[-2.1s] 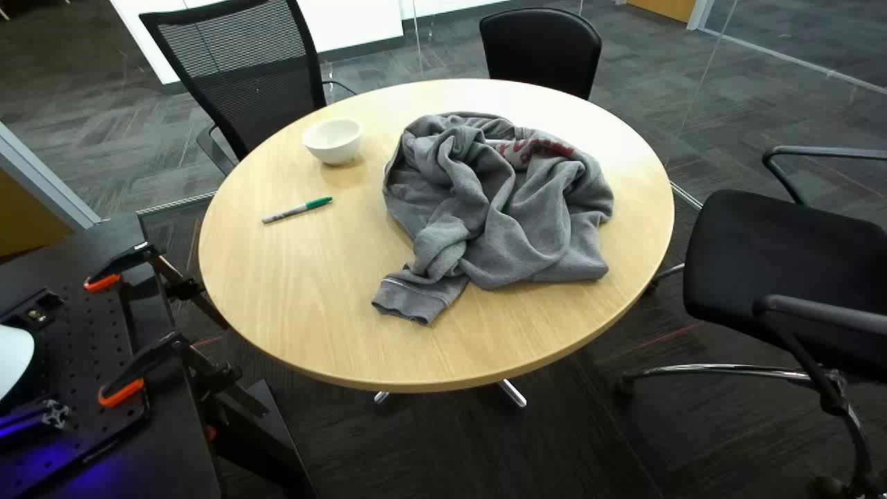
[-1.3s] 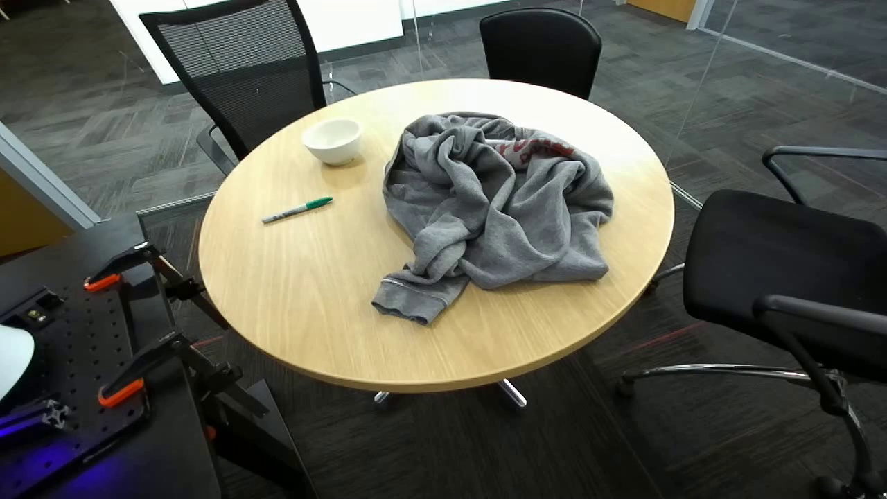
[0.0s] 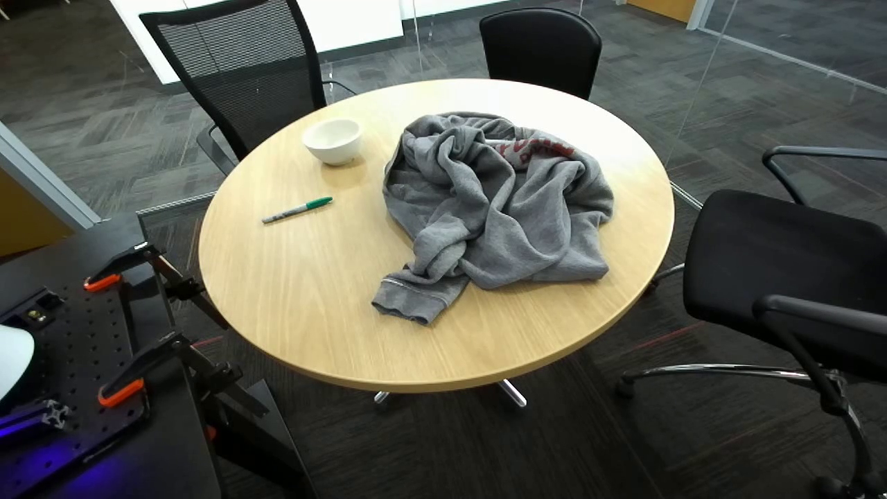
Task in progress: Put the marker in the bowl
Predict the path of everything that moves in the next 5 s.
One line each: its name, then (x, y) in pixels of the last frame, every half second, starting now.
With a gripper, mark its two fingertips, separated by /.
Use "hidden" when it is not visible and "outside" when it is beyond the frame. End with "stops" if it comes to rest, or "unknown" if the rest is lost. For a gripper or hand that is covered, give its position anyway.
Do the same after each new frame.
gripper: outside (127, 30)/(108, 5) (141, 60)/(124, 32) (144, 67)/(127, 39) (147, 73)/(130, 45) (185, 103)/(171, 77) (210, 142)/(199, 115) (229, 168)/(217, 139) (260, 190)/(243, 161) (278, 200)/(264, 173) (284, 200)/(278, 176)

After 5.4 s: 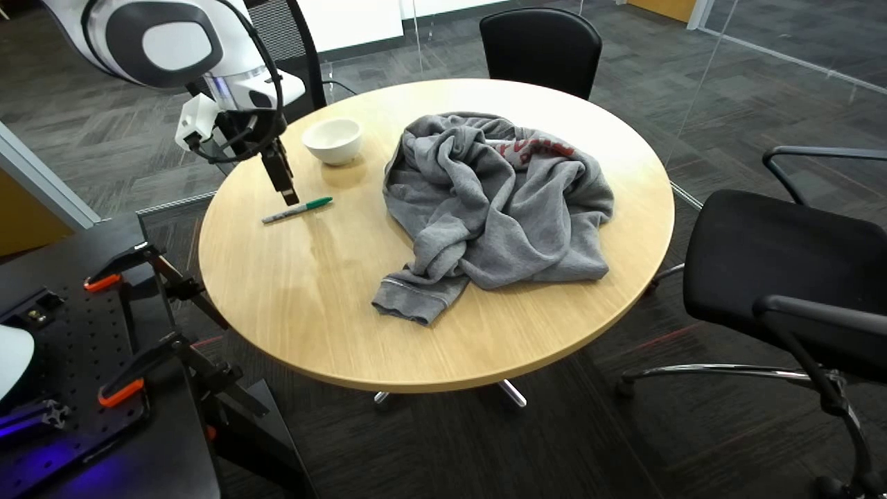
green-capped marker: (298, 211) (298, 211) (298, 211) (298, 211) (300, 201) (302, 173) (299, 132) (275, 104) (265, 96) stops
gripper: (294, 202)/(288, 179) (303, 212)/(297, 190) (313, 219)/(307, 199) (315, 212)/(313, 205) (316, 209)/(315, 205) (319, 171)/(317, 166) (317, 125)/(314, 121) (290, 95)/(284, 93) (279, 87)/(273, 85) (283, 90)/(276, 89) (279, 77)/(270, 77)

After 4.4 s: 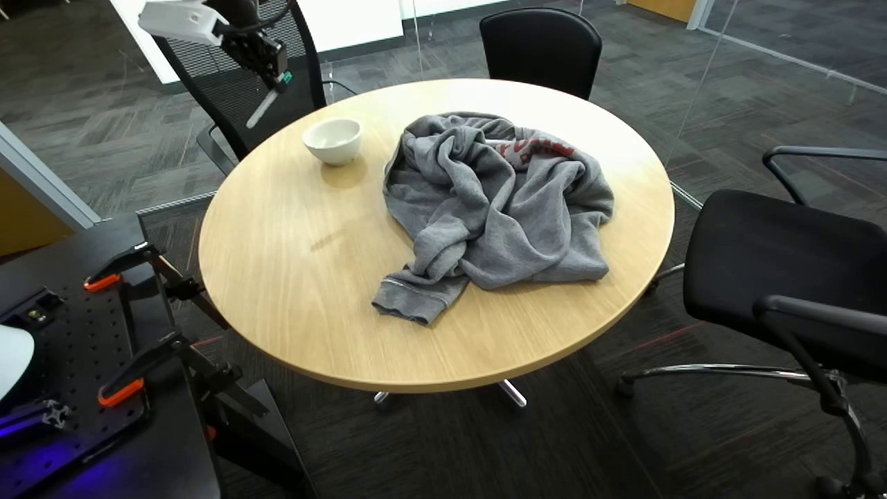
green-capped marker: (270, 100) (268, 95) (277, 90) (286, 89) (291, 91) (295, 96) (298, 101) (303, 105) (310, 108) (319, 114) (326, 124)
gripper: (284, 90)/(277, 89) (279, 80)/(271, 80) (284, 73)/(276, 74) (290, 73)/(281, 75) (293, 77)/(285, 78) (295, 81)/(287, 82) (297, 86)/(289, 87) (298, 88)/(291, 90) (305, 92)/(298, 95) (313, 97)/(306, 100) (321, 105)/(314, 108)

